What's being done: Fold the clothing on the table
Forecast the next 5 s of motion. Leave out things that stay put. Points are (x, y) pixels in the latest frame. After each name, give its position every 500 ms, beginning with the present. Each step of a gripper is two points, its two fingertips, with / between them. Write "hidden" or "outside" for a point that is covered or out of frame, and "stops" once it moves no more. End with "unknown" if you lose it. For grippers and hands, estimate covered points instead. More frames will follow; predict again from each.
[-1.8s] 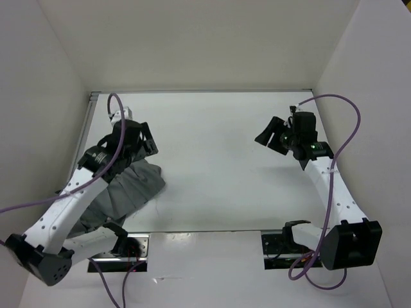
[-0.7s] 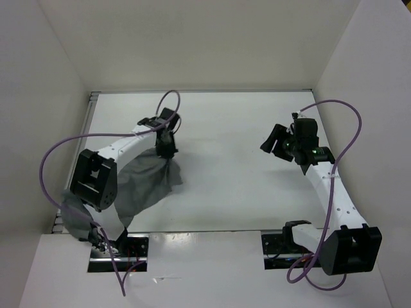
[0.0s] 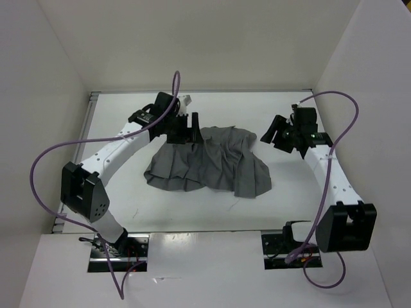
grey pleated skirt: (209, 161) (209, 161) (209, 159) (209, 158) (209, 159) (209, 158) (207, 126) (216, 129) (221, 164) (198, 172) (187, 181)
robot's left gripper: (186, 142)/(203, 142) (177, 131)/(193, 128) (187, 137)/(187, 137) (188, 130)/(188, 130) (188, 133)/(188, 133) (188, 133)/(188, 133) (167, 93)/(169, 92) (172, 153)/(181, 148) (166, 141)/(176, 137) (137, 131)/(147, 124) (135, 132)/(145, 124)
robot's right gripper: (262, 139)/(274, 145) (247, 131)/(257, 136) (228, 128)/(228, 128) (223, 118)/(229, 120) (226, 134)/(230, 136) (229, 137)/(229, 137) (222, 64)/(222, 64) (213, 103)/(213, 103) (241, 148)/(241, 148) (179, 146)/(179, 146) (240, 146)/(240, 146)

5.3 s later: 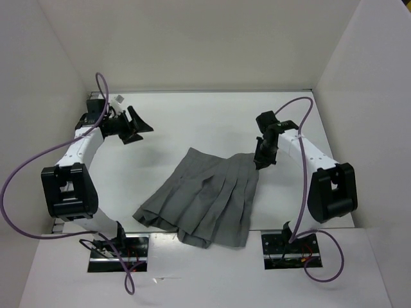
grey pleated skirt: (205, 199) (209, 192) (210, 188) (210, 184) (205, 155) (199, 161) (196, 171) (194, 176) (192, 178) (192, 178) (195, 163)
robot's left gripper: (144, 137)/(153, 129) (174, 150)/(182, 147) (181, 151)/(188, 147) (195, 150)/(195, 150) (176, 108)/(176, 108) (175, 119)/(175, 119) (179, 152)/(179, 152) (176, 148)/(176, 148) (174, 148)/(174, 148) (172, 148)/(172, 148) (172, 143)/(172, 143)
robot's right gripper: (258, 168)/(258, 168) (258, 154)/(258, 154) (258, 155)/(258, 155) (259, 155)/(259, 155) (259, 136)/(259, 136) (255, 152)/(255, 152) (240, 188)/(244, 189) (237, 177)/(246, 180) (239, 164)/(247, 170) (238, 169)/(243, 173) (244, 148)/(244, 148)

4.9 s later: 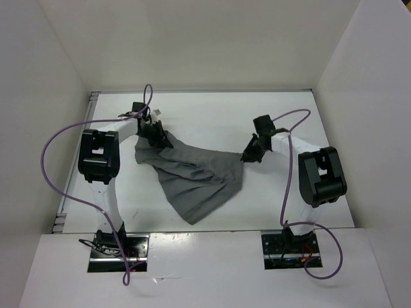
grey pleated skirt: (193, 176) (206, 90) (207, 134) (210, 154) (208, 135) (207, 111) (204, 149) (204, 171) (208, 161) (209, 155) (213, 147)
robot's left gripper: (172, 147)/(172, 147) (165, 56)/(165, 56) (170, 145)/(170, 145) (165, 148)/(165, 148) (173, 103)/(173, 103) (162, 60)/(162, 60) (165, 174)/(165, 174) (166, 162)/(166, 162) (173, 137)/(173, 137) (174, 132)/(174, 132) (172, 126)/(178, 122)
robot's right gripper: (243, 159)/(243, 159) (262, 65)/(262, 65) (249, 141)/(249, 141) (249, 160)/(249, 160) (255, 113)/(255, 113) (265, 72)/(265, 72) (236, 177)/(236, 177) (248, 183)/(248, 183) (248, 162)/(248, 162) (247, 152)/(247, 152) (253, 145)/(253, 145)

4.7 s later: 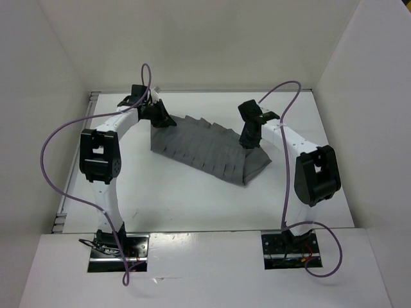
grey pleated skirt: (209, 149) (215, 146) (218, 145) (220, 145) (216, 148) (209, 151) (209, 151) (209, 151) (211, 152) (209, 152) (204, 153)
robot's left gripper: (175, 125)/(175, 125) (167, 117)/(176, 112) (160, 126)/(170, 121) (172, 141)/(178, 138) (170, 158)/(170, 158) (150, 150)/(166, 142) (140, 170)/(157, 161) (152, 171)/(167, 162) (170, 165)/(170, 165) (170, 161)/(170, 161) (170, 156)/(170, 156)
robot's right gripper: (247, 147)/(247, 147) (255, 139)/(264, 142) (254, 151)/(267, 158) (248, 161)/(259, 166) (243, 158)/(254, 163) (241, 144)/(253, 149) (242, 136)/(254, 141) (242, 137)/(254, 141) (228, 144)/(238, 146) (211, 165)/(211, 165) (205, 168)/(205, 168)

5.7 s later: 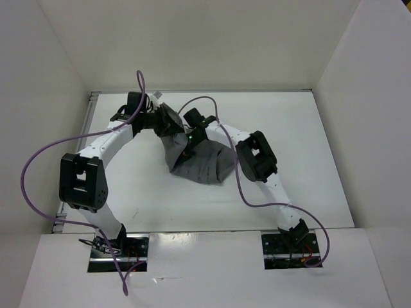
grey pleated skirt: (196, 154) (205, 148) (207, 152) (210, 161) stops
robot's left gripper: (184, 131)/(184, 131) (185, 134)/(185, 134) (205, 145)/(205, 145) (221, 165)/(221, 165) (228, 166)/(228, 166) (237, 136)/(246, 132) (197, 152)/(197, 152) (196, 160)/(196, 160) (193, 161)/(195, 160) (176, 136)/(190, 133) (173, 165)/(187, 160)
robot's right gripper: (173, 166)/(173, 166) (210, 140)/(210, 140) (232, 164)/(232, 164) (229, 159)/(229, 159) (228, 157)/(228, 157) (233, 156)/(233, 156) (238, 132)/(240, 133) (213, 147)/(215, 148) (242, 151)/(244, 151) (245, 132)/(256, 137) (256, 157)/(268, 167)

